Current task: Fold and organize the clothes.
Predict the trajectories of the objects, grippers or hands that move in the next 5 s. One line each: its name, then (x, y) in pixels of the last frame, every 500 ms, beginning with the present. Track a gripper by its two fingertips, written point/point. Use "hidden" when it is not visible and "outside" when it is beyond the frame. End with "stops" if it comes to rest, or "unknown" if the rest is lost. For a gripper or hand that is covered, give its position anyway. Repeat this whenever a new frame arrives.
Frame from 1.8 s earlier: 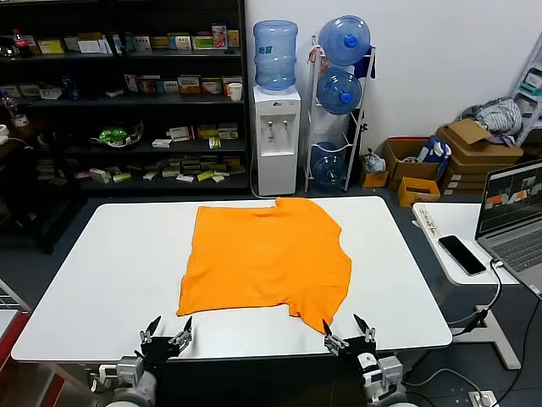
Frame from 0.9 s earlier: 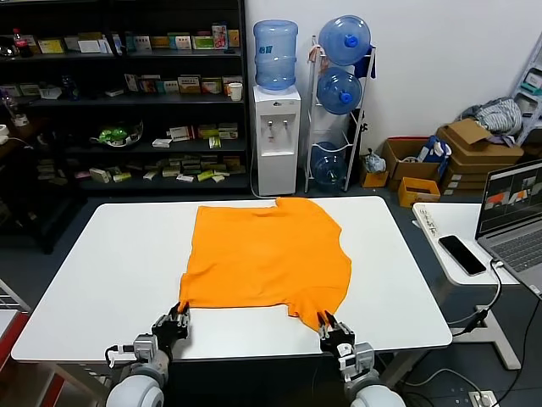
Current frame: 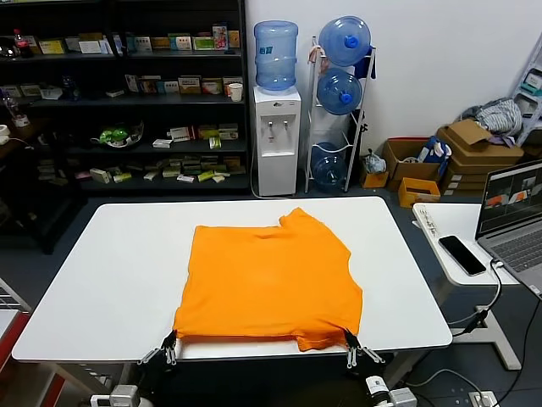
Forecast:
orange T-shirt: (272, 282) (271, 271) (270, 263) (270, 263) (270, 263) (270, 263) (270, 266) (271, 278) (272, 290) (273, 298) (273, 298)
robot's left gripper: (174, 325)/(176, 325) (183, 285)/(185, 285) (182, 260)/(188, 260) (167, 275)/(191, 277) (166, 287)/(196, 287) (178, 293)/(192, 293) (182, 297)/(184, 297) (172, 327)/(176, 327) (162, 278)/(185, 279) (171, 247)/(197, 246) (182, 249)/(207, 249)
robot's right gripper: (350, 324)/(348, 324) (341, 273)/(339, 273) (333, 259)/(323, 259) (363, 273)/(336, 276) (366, 287)/(339, 289) (359, 290)/(349, 290) (363, 298)/(361, 298) (382, 325)/(376, 325) (371, 246)/(348, 247) (337, 225)/(311, 226) (327, 242)/(307, 243)

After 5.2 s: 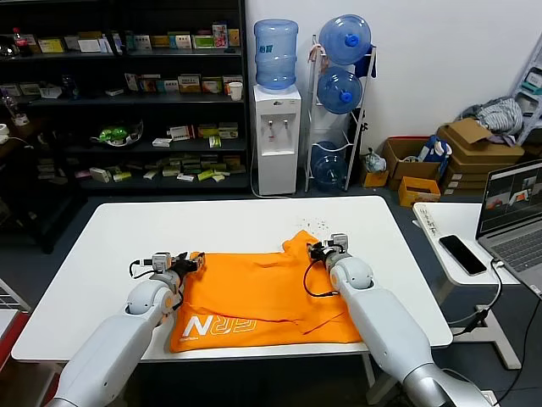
orange T-shirt: (273, 298) (271, 297) (267, 296) (270, 303) (272, 310) (274, 314) (273, 314) (260, 313) (212, 312) (189, 314) (192, 313)
robot's left gripper: (187, 251)/(205, 250) (194, 250)/(198, 250) (190, 245)/(191, 245) (186, 270)/(188, 270) (179, 302)/(196, 304) (172, 310)/(202, 312) (179, 314)/(192, 315) (179, 310)/(181, 310) (107, 296)/(109, 297) (107, 290)/(110, 290) (186, 289)/(188, 289)
robot's right gripper: (322, 245)/(309, 246) (316, 244)/(314, 244) (324, 239)/(322, 239) (346, 273)/(343, 274) (367, 288)/(350, 292) (388, 290)/(356, 295) (391, 292)/(359, 297) (390, 289)/(357, 294) (383, 278)/(351, 282) stops

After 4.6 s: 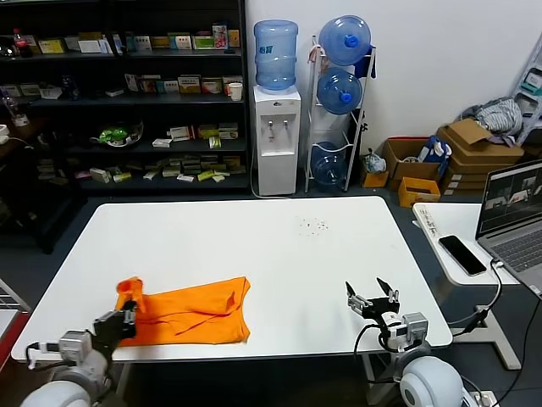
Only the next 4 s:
orange T-shirt: (185, 315) (194, 313) (200, 312) (200, 312) (200, 312) (202, 311) (193, 308) (122, 304) (150, 295)
robot's left gripper: (128, 292)/(131, 292) (195, 289)/(197, 289) (195, 294)/(210, 294) (138, 305)/(170, 307) (142, 304)/(163, 305) (159, 305)/(162, 305) (163, 289)/(166, 289) (84, 278)/(86, 279) (141, 279)/(143, 279)
robot's right gripper: (380, 279)/(349, 282) (382, 279)/(350, 282) (378, 277)/(347, 280) (371, 277)/(340, 280) (373, 279)/(341, 281) (373, 279)/(341, 281) (372, 278)/(340, 280) (370, 272)/(339, 274) (378, 276)/(346, 276)

